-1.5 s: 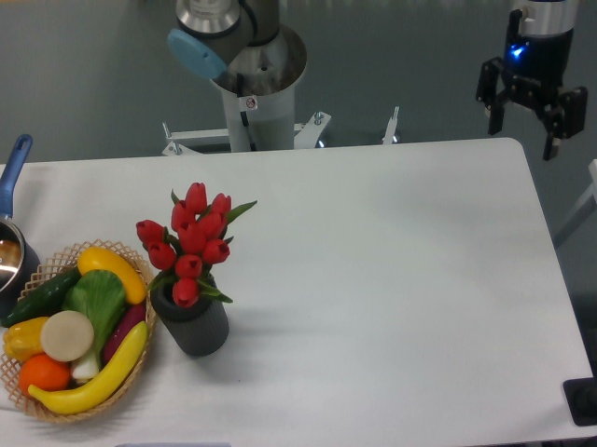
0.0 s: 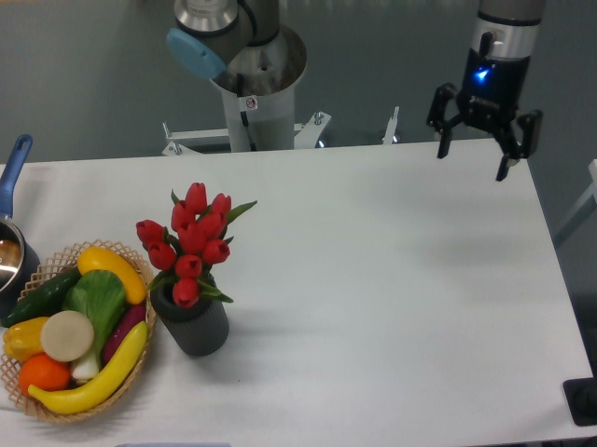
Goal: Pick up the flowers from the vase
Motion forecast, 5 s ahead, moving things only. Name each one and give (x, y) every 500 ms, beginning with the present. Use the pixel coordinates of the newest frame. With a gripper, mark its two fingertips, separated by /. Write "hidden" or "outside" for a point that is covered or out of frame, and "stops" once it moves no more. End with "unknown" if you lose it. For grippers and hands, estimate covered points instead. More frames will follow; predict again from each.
red tulip bouquet: (190, 253) (190, 253) (190, 253) (189, 256) (187, 259) (191, 254) (191, 254) (191, 253) (188, 254) (180, 256) (173, 258)
gripper: (497, 177)/(443, 157) (431, 211)/(380, 186) (354, 250)/(313, 217) (279, 264)/(244, 224) (232, 277)/(199, 232) (224, 285)/(193, 238) (224, 291)/(193, 245) (217, 297)/(188, 250) (209, 297)/(181, 250) (192, 293)/(172, 259) (185, 288)/(173, 267)

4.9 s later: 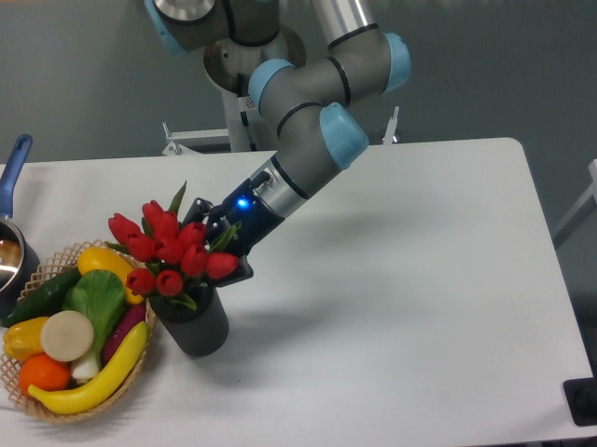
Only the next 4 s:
red tulip bouquet: (173, 258) (172, 257) (172, 248) (179, 224) (191, 207) (197, 191) (200, 176) (234, 166) (336, 166)
gripper: (185, 289)/(173, 266) (185, 286)/(174, 266) (184, 278)/(172, 259) (189, 258)/(174, 239) (201, 242)/(184, 222) (209, 230)/(191, 211) (203, 213)/(184, 193) (227, 203)/(206, 183) (333, 201)/(308, 185)

